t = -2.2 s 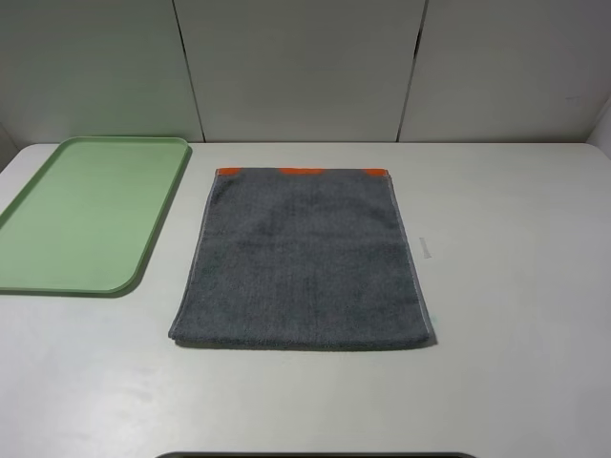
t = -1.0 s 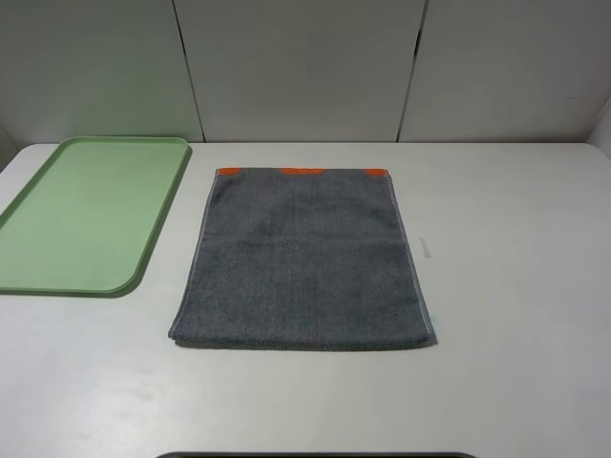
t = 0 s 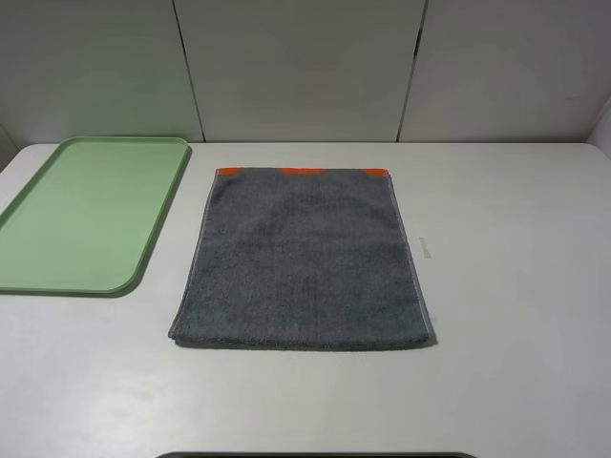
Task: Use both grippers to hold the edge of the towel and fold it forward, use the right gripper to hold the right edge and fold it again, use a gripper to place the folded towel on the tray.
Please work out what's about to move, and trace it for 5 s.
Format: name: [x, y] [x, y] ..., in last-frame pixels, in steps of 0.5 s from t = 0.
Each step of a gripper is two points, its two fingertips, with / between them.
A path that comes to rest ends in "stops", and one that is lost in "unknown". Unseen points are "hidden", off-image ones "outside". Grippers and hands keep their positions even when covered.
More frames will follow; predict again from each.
left gripper: outside outside [3, 335]/[0, 215] [45, 330]/[24, 210] [88, 335]/[71, 220] [146, 338]/[140, 233] [187, 342]/[193, 247] [196, 334]/[203, 246] [204, 328]/[211, 244] [202, 329]/[209, 246] [199, 330]/[207, 247]
right gripper: outside [584, 253]/[609, 177] [551, 267]/[600, 184] [500, 273]/[516, 180] [480, 287]/[486, 204] [464, 289]/[472, 212] [460, 286]/[469, 210] [458, 285]/[469, 209] [453, 287]/[463, 212] [424, 304]/[434, 231] [396, 320]/[404, 249]

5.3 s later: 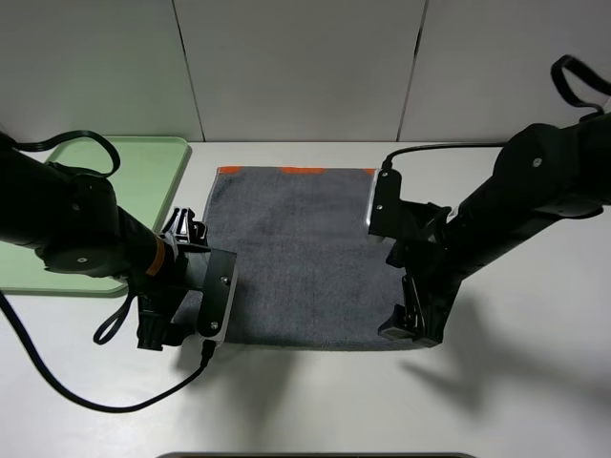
gray towel with orange pattern: [302, 256] [302, 256] [302, 256] [302, 256] [303, 255] [306, 252] [310, 248] [314, 244] [320, 241] stops
left gripper: [198, 331]/[206, 248] [198, 331]/[206, 248] [198, 331]/[206, 248] [200, 325]/[206, 256] [207, 310]/[211, 277] [216, 295]/[217, 284] [221, 285]/[223, 274] [227, 275]/[228, 264] [220, 260]/[221, 249] [224, 263]/[225, 251] [221, 246]/[222, 235]
right gripper: [378, 331]/[386, 261] [375, 356]/[380, 288] [377, 354]/[381, 286] [375, 356]/[380, 292] [374, 341]/[377, 304] [378, 326]/[381, 308] [385, 320]/[389, 304] [393, 313]/[397, 299] [400, 303]/[406, 289] [408, 296]/[414, 282] [406, 273]/[411, 260]

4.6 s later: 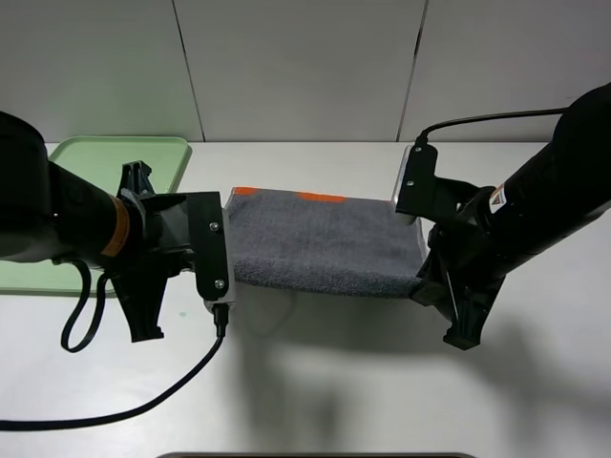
gray towel with orange pattern: [324, 242] [320, 240] [315, 238] [310, 238] [305, 233] [306, 232] [310, 234] stops
left gripper: [225, 264]/[226, 253] [220, 242]/[221, 230] [214, 219]/[216, 208] [213, 210]/[215, 199] [219, 202]/[221, 192] [221, 201]/[222, 189] [224, 212]/[212, 177] stops
right gripper: [410, 295]/[415, 281] [405, 267]/[410, 255] [400, 240]/[404, 229] [386, 227]/[390, 216] [380, 220]/[385, 209] [381, 219]/[385, 207] [375, 232]/[380, 208] [372, 231]/[377, 208] [369, 224]/[372, 196] [381, 235]/[440, 212] [428, 240]/[501, 219]

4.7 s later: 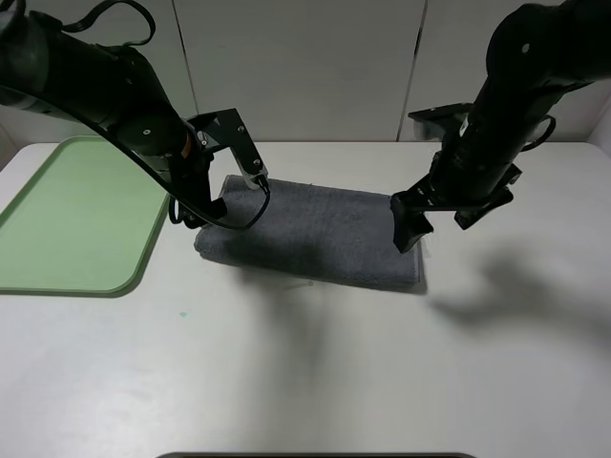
left gripper: [225, 211]/[212, 177] [226, 211]/[212, 177] [227, 210]/[213, 177] [228, 209]/[214, 176] [229, 208]/[215, 175] [229, 208]/[215, 175] [231, 207]/[196, 182] [235, 211]/[189, 197] [249, 222]/[207, 219] [267, 224]/[235, 232] [277, 219]/[258, 231]
right gripper: [401, 252]/[462, 228] [450, 231]/[531, 212] [538, 292]/[596, 271] outside outside outside outside outside outside outside outside

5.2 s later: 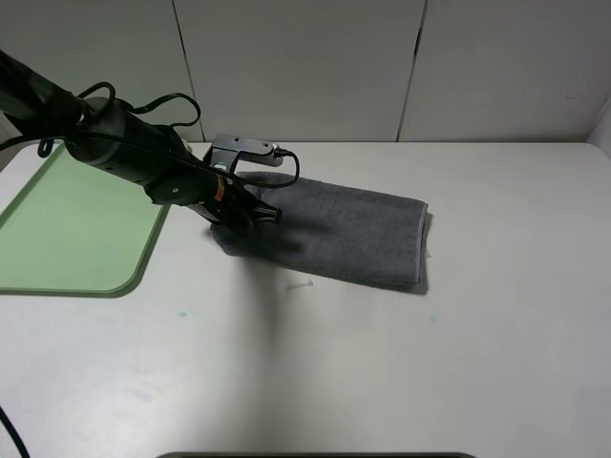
gray towel with orange pattern: [322, 231] [280, 221] [262, 212] [278, 213] [293, 214] [297, 221] [295, 232] stops
left gripper: [279, 217]/[265, 228] [247, 196]/[236, 206] [249, 172]/[238, 183] [297, 195]/[286, 204] [329, 212]/[318, 220] [342, 219]/[330, 226] [342, 219]/[318, 220] [319, 213]/[270, 199] [282, 201]/[230, 189] [287, 226]/[241, 216] [289, 235]/[250, 233]

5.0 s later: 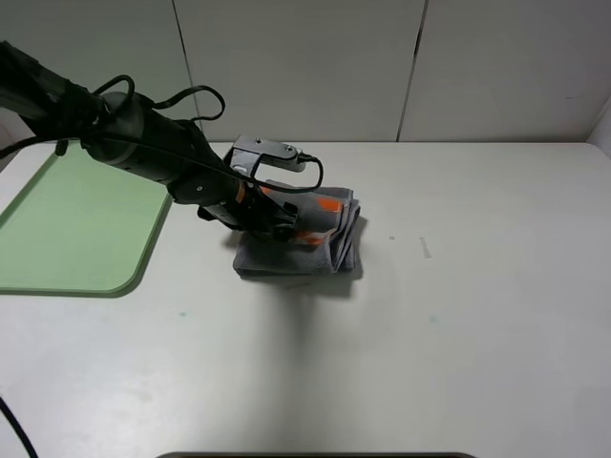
gray towel with orange pattern: [297, 231] [301, 228] [299, 226] [277, 222] [218, 196] [148, 198] [98, 195] [67, 197] [62, 197] [59, 208] [57, 216]
left gripper: [289, 235]/[250, 233] [302, 225]/[276, 237] [308, 220]/[294, 233] [289, 208]/[278, 219] [243, 168]/[233, 181] [177, 163]/[166, 177] [125, 161]/[116, 175] [96, 163]/[87, 176] [91, 162]/[81, 176] [82, 175]/[45, 171] [77, 183]/[24, 168]

